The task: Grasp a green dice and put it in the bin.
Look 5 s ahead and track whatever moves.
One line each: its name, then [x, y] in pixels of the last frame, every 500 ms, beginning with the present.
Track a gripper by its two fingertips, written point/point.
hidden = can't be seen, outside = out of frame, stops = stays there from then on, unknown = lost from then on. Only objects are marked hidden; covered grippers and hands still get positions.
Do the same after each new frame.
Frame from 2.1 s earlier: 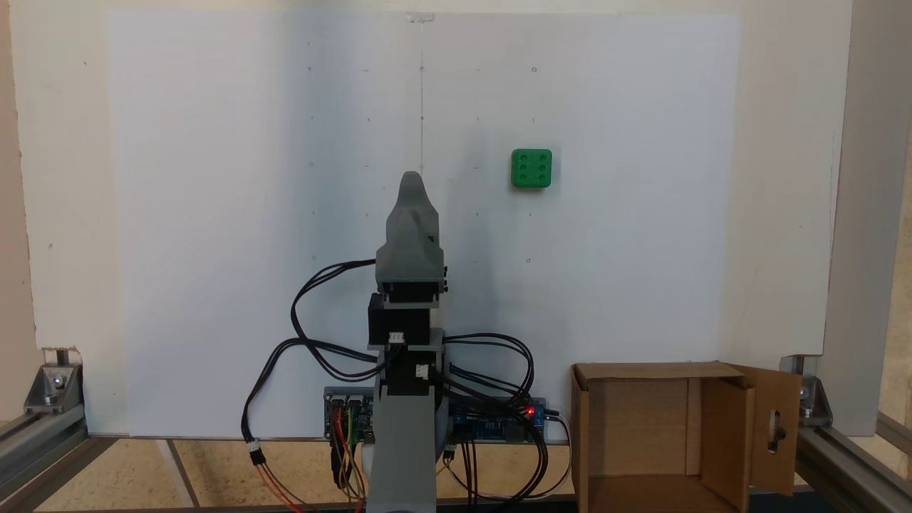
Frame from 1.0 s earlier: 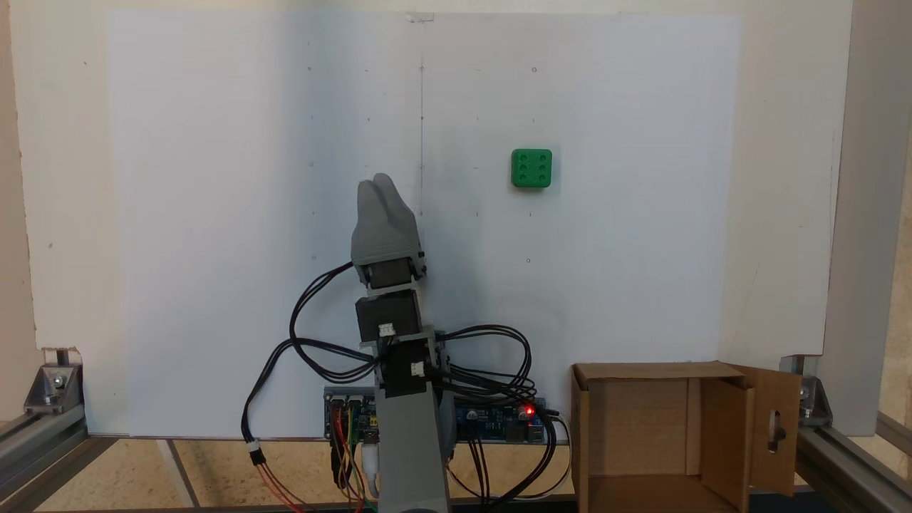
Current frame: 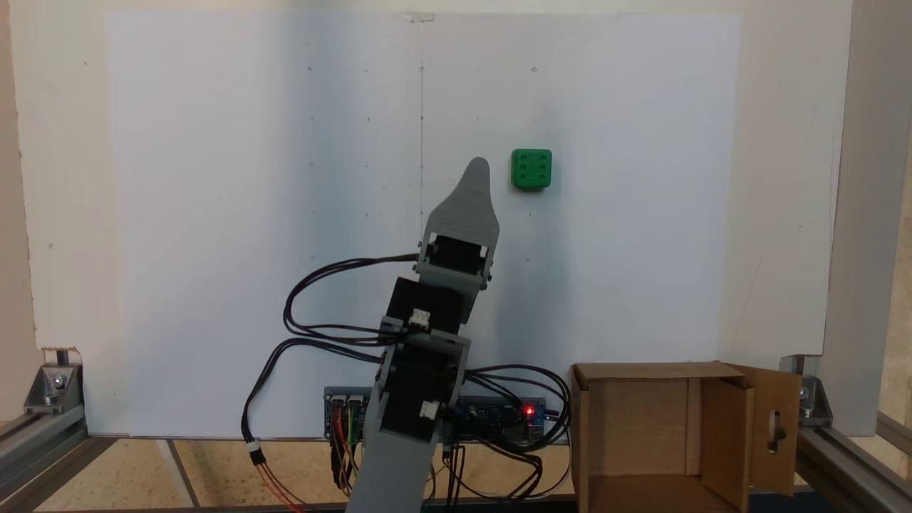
gripper: [480, 148]/[465, 189] [495, 220]/[475, 280] [530, 193]/[515, 258] [533, 150]/[525, 217] [540, 122]/[533, 189] [531, 110]/[528, 176] [537, 112]/[532, 177] [544, 117]/[536, 180] [542, 115]/[535, 178] [532, 123]/[526, 184] [536, 110]/[531, 169]

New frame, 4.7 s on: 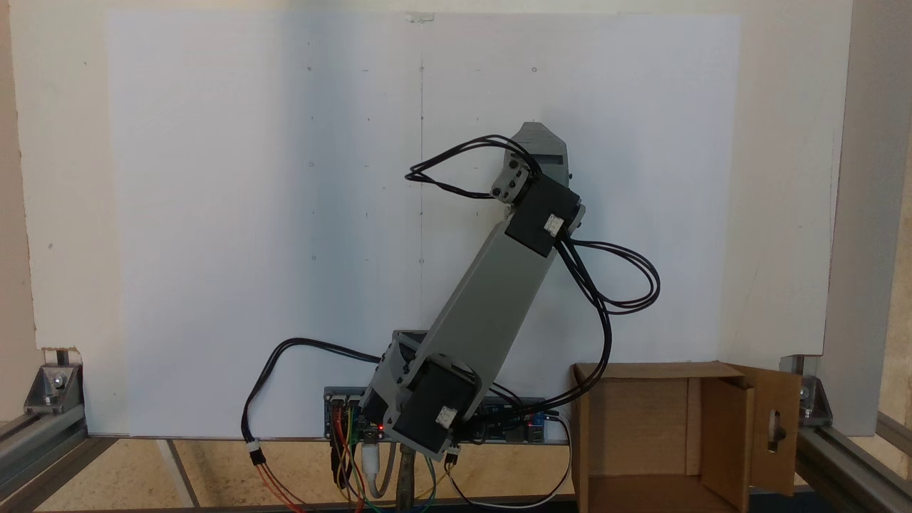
green dice: hidden hidden hidden hidden hidden hidden hidden hidden [611, 337] [660, 431] [694, 437]
gripper: [534, 116]/[529, 176] [538, 109]/[533, 167] [538, 118]/[532, 173] [541, 122]/[534, 175] [542, 113]/[536, 164] [543, 127]/[540, 155] [539, 145]/[536, 174] [544, 193]/[536, 223] [671, 339]/[639, 350] [729, 450]/[695, 445] [753, 468]/[690, 456]

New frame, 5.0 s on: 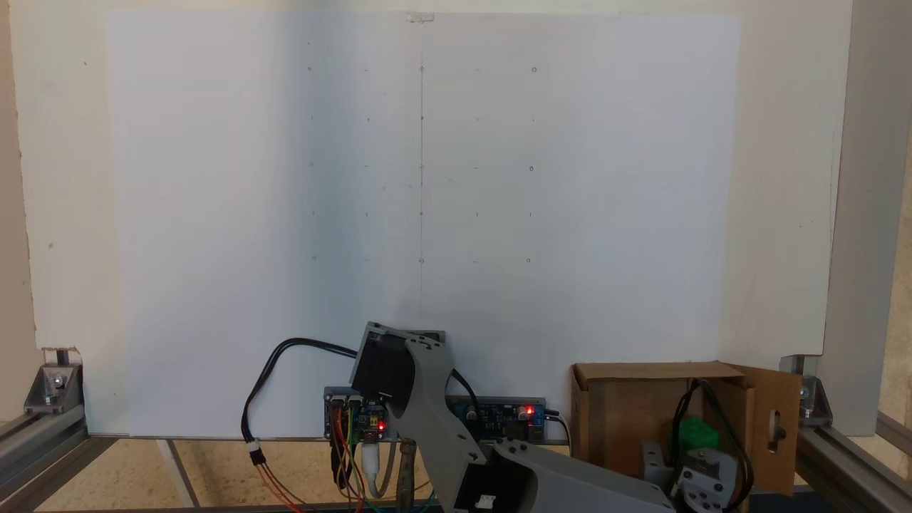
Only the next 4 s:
green dice: [694, 437] [663, 429] [644, 425] stops
gripper: [753, 468]/[690, 456] [849, 299]/[764, 295] [448, 33]/[440, 90] [405, 108]/[406, 134] [412, 132]/[413, 133] [432, 195]/[434, 168] [442, 216]/[444, 185] [440, 225]/[443, 194] [440, 226]/[442, 197]

